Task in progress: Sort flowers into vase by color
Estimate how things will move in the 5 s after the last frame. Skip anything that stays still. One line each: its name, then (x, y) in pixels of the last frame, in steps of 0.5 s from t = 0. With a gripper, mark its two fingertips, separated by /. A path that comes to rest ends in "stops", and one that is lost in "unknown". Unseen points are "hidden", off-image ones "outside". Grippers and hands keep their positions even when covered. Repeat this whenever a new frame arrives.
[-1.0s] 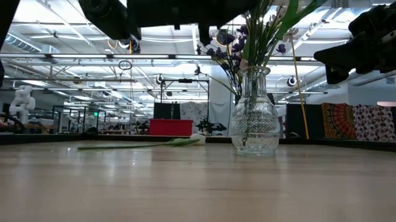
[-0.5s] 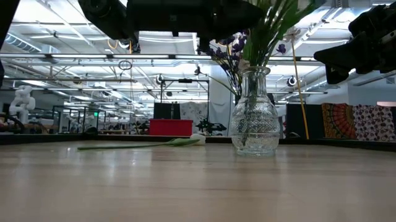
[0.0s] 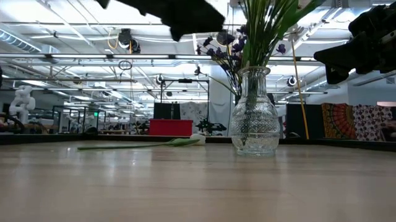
white tulip with green stem: (152, 145) (152, 145) (152, 145) (148, 145) (151, 94) hidden (233, 5) (238, 23) (244, 48) (246, 58) (246, 60)
robot's left gripper: (223, 28)/(225, 20) (164, 99)/(168, 97) (174, 126)/(178, 126) (171, 147)/(174, 148) (170, 97)/(170, 97) outside outside outside outside (241, 16)/(243, 7) (204, 32)/(204, 26)

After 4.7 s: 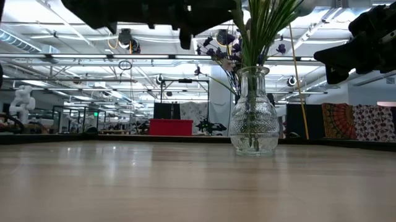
robot's left gripper: (234, 14)/(236, 5) (178, 37)/(176, 32) (125, 40)/(124, 40) (95, 32)/(95, 32) (92, 28)/(91, 28) (94, 53)/(94, 53) (95, 57)/(95, 57) stops

